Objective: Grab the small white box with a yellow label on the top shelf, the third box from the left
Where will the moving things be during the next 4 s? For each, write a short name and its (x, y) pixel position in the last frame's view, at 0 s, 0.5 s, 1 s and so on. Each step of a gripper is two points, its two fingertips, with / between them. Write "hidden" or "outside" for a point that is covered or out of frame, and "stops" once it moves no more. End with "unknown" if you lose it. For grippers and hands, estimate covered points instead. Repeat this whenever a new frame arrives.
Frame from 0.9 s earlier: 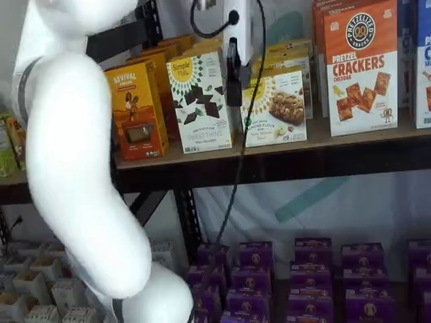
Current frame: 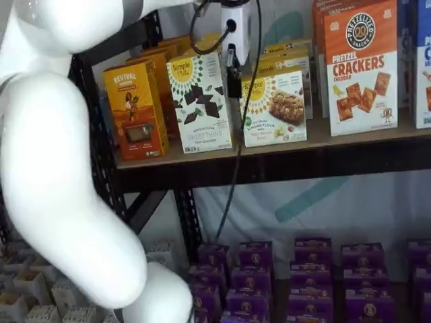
small white and yellow box: (272, 108) (272, 108) (272, 108) (272, 108) (272, 108) (272, 107) (271, 107) (269, 107) (260, 110)
gripper: (236, 96)/(244, 69) (264, 95)/(268, 70) (267, 98)/(271, 79) (266, 101)/(271, 85) (265, 104)/(269, 90) (264, 104)/(267, 93) (264, 104)/(267, 95) (262, 103)/(264, 96) (253, 105)/(256, 97)

